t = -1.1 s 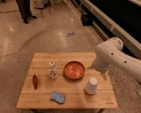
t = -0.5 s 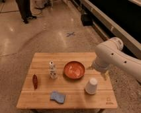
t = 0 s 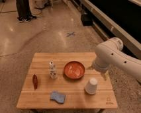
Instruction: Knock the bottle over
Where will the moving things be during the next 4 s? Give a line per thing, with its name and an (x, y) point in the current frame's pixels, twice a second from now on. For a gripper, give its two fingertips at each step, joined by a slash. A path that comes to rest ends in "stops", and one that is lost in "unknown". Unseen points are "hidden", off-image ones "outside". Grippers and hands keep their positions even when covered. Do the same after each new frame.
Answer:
clear plastic bottle: (53, 71) (53, 71) (53, 71) (53, 71) (53, 71) (53, 71) (53, 71) (53, 71) (56, 71)
robot's right gripper: (103, 78)/(86, 69) (103, 78)/(86, 69) (103, 78)/(86, 69) (96, 77)/(79, 69) (80, 74)/(63, 70) (66, 71)/(49, 69) (60, 69)/(43, 67) (60, 67)/(44, 66) (66, 66)/(51, 65)

